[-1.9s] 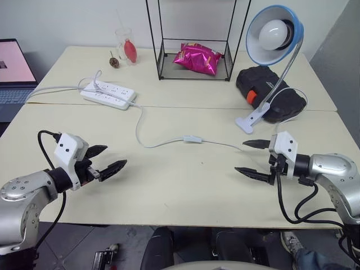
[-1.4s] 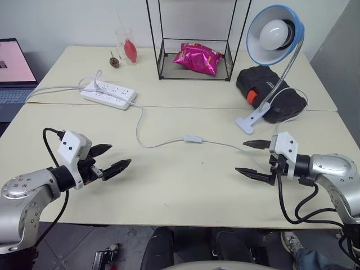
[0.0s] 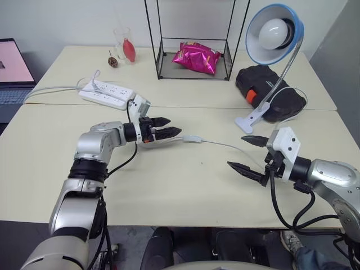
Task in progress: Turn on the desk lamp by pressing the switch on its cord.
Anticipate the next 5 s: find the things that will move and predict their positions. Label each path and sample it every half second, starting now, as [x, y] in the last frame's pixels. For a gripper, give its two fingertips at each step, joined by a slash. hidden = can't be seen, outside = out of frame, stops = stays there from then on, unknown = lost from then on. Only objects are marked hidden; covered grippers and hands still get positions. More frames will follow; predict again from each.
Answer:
white inline cord switch: [192, 139] [192, 139] [192, 139] [193, 139] [193, 139] [194, 138] [198, 133] [202, 125] stops
left gripper: [171, 121]/[182, 130] [182, 129]/[192, 136] [182, 133]/[190, 140] [185, 134]/[194, 142] [185, 137]/[192, 144] [185, 137]/[191, 143] [191, 130]/[195, 138] [196, 123]/[200, 132] stops
right gripper: [241, 138]/[227, 162] [240, 140]/[226, 164] [238, 141]/[224, 165] [239, 145]/[225, 169] [239, 147]/[225, 171] [239, 148]/[224, 172] [237, 149]/[222, 171] [228, 150]/[212, 162] [208, 133]/[202, 129] [205, 127]/[200, 117] [205, 127]/[200, 118]

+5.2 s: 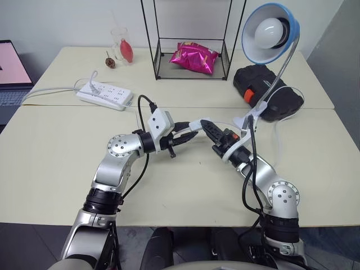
white inline cord switch: [200, 124] [200, 123] [202, 124] [203, 125] [202, 128] [202, 128] [202, 128] [203, 127] [200, 132] [197, 139] [197, 141]
left gripper: [192, 123]/[198, 132] [192, 124]/[198, 133] [194, 125]/[200, 133] [194, 126]/[201, 134] [193, 128]/[199, 137] [194, 128]/[199, 137] [194, 129]/[200, 138] [194, 128]/[200, 137] [192, 132]/[197, 140] [189, 137]/[194, 147] [182, 132]/[191, 152]
right gripper: [204, 127]/[200, 120] [203, 126]/[199, 120] [202, 128]/[198, 122] [201, 129]/[197, 122] [201, 130]/[197, 124] [200, 130]/[196, 125] [199, 130]/[196, 127] [202, 134]/[199, 130] [215, 141]/[207, 147] [230, 148]/[216, 170] [235, 149]/[223, 172]

